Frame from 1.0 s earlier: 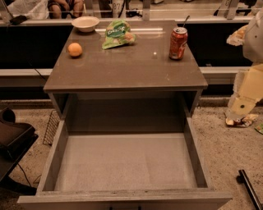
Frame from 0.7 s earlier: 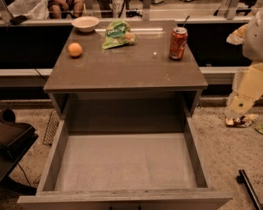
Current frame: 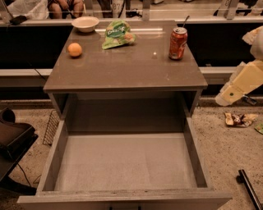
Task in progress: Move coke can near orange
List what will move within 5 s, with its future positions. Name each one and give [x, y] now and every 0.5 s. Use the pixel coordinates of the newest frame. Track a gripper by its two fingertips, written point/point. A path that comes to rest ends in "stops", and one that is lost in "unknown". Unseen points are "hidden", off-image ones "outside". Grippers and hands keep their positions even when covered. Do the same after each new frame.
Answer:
robot gripper with yellow fingers: [219, 101]/[243, 38] [213, 93]/[253, 42] [209, 80]/[258, 39] [200, 59]/[252, 26] [199, 57]/[253, 23] [188, 53]/[236, 27] [177, 47]/[219, 26] [169, 44]/[207, 24] [165, 44]/[201, 25] [163, 44]/[194, 29] [164, 42]/[183, 32]

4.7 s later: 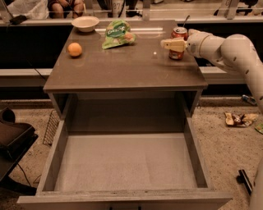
red coke can: [178, 43] [177, 43] [176, 43] [173, 40] [166, 32] [149, 32] [128, 37] [107, 43] [92, 47] [79, 52] [76, 54]
robot gripper with yellow fingers: [162, 43]/[190, 31] [165, 41]/[179, 33] [165, 40]/[175, 33] [162, 37]/[172, 30] [155, 29]/[165, 21] [137, 29]/[147, 21] [115, 34]/[125, 25] [94, 41]/[103, 31] [80, 47]/[87, 36] [67, 53]/[74, 40] [64, 56]/[71, 42]

